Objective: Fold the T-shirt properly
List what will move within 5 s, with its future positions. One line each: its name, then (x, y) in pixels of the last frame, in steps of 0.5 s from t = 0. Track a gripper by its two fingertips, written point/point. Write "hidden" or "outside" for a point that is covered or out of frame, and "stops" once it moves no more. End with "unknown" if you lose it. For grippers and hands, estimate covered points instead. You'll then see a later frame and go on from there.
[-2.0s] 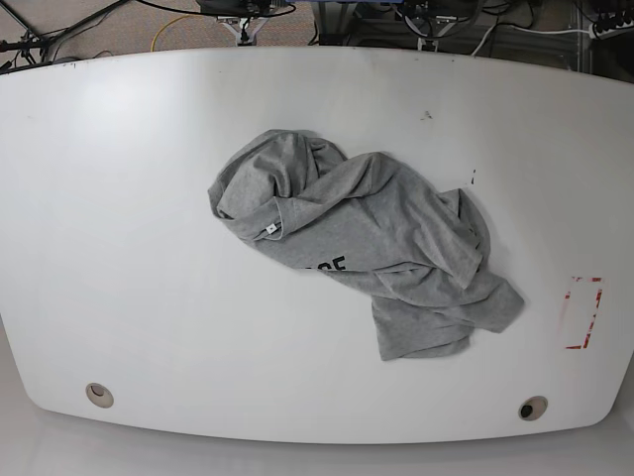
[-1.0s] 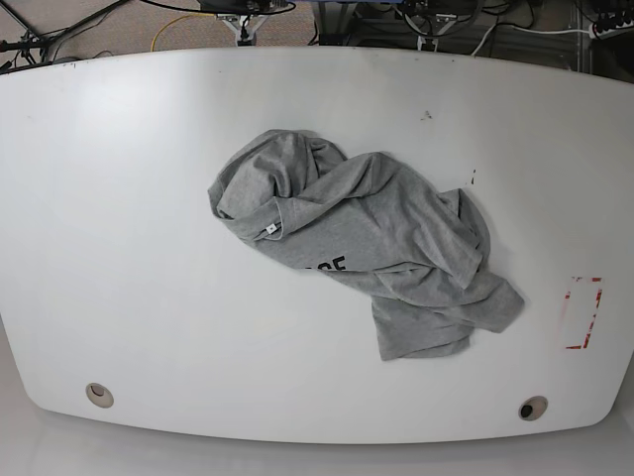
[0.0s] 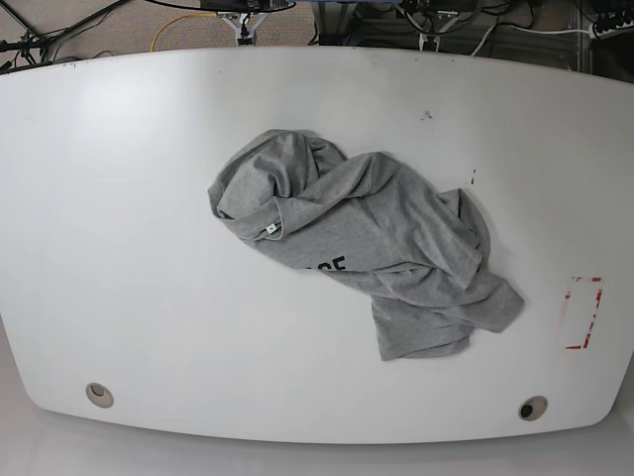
robot's right gripper: (258, 6)/(252, 6) (258, 4)/(252, 4) (259, 1)/(253, 1) (259, 1)/(253, 1) (259, 1)/(253, 1) outside outside outside stops

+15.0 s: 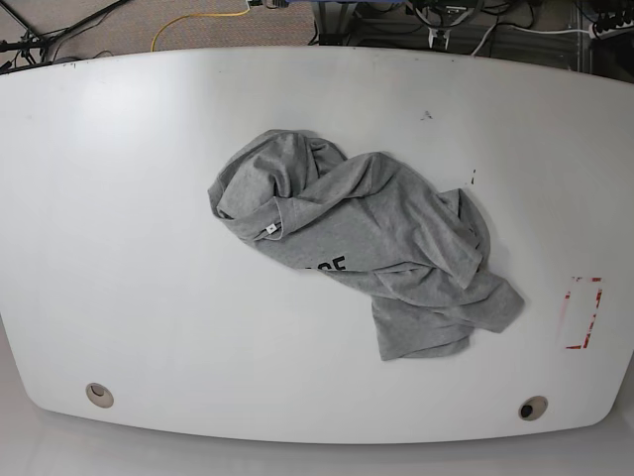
robot's left gripper: (444, 18)/(422, 16) (442, 15)/(421, 12) (443, 15)/(421, 12) (446, 15)/(425, 12) (460, 16)/(438, 13) (461, 13)/(439, 10) (465, 22)/(443, 19) (471, 12)/(448, 7) (482, 14)/(457, 9) (506, 17)/(479, 11) (550, 37)/(521, 34)
robot's right gripper: outside outside outside outside outside outside outside outside outside outside (234, 4)/(233, 4)

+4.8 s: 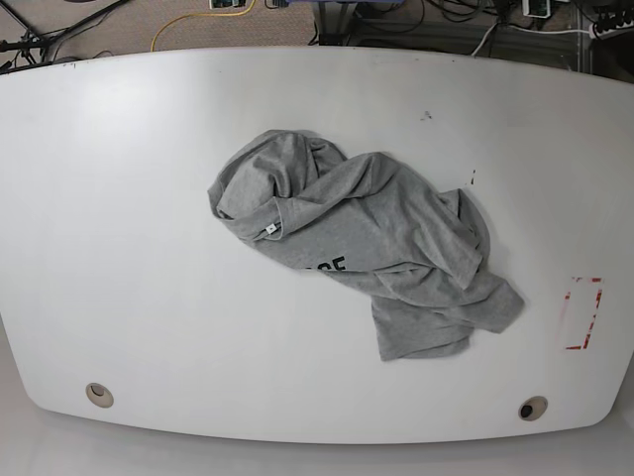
robot's left gripper: (538, 32)/(510, 29) (575, 48)/(546, 47) (580, 72)/(552, 74) (590, 127)/(560, 129) (569, 172)/(537, 170) (566, 178)/(516, 172) (563, 176)/(514, 170) stops
robot's right gripper: (237, 3)/(236, 3) (232, 19)/(231, 19) (231, 63)/(230, 63) (234, 112)/(233, 113) (237, 150)/(232, 151) (283, 198)/(241, 202) (319, 214)/(276, 227) (342, 186)/(307, 213) (327, 200)/(296, 229) (322, 207)/(293, 237) (304, 215)/(296, 224)

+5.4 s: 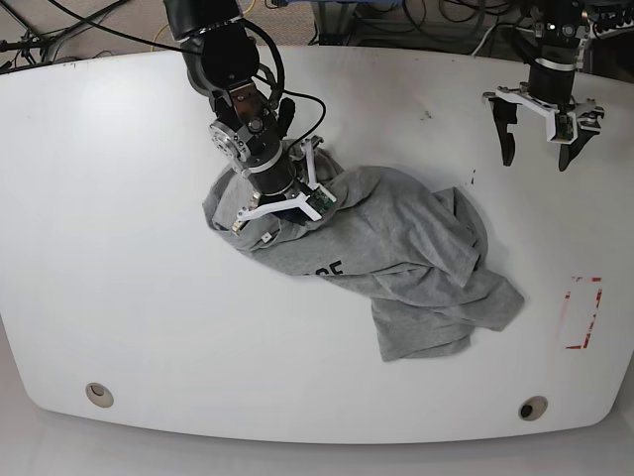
grey T-shirt: (366, 245) (367, 247) (371, 251) (372, 254) (372, 255) (369, 258) (368, 257) (366, 257) (360, 258) (337, 271) (323, 281)
robot's left gripper: (560, 174)/(512, 169) (553, 198)/(505, 195) (553, 238)/(505, 239) (564, 275)/(524, 289) (541, 289)/(508, 307) (530, 294)/(500, 314) (526, 297)/(497, 318) (510, 299)/(502, 305) (499, 300)/(499, 300) (527, 309)/(526, 309) (549, 344)/(548, 344)
robot's right gripper: (302, 223)/(301, 225) (301, 261)/(299, 262) (298, 314)/(296, 316) (298, 329)/(296, 331) (293, 333)/(291, 334) (278, 341)/(276, 342) (278, 338)/(276, 340) (278, 334)/(276, 335) (232, 338)/(229, 339) (171, 348)/(168, 348) (134, 397)/(131, 397)

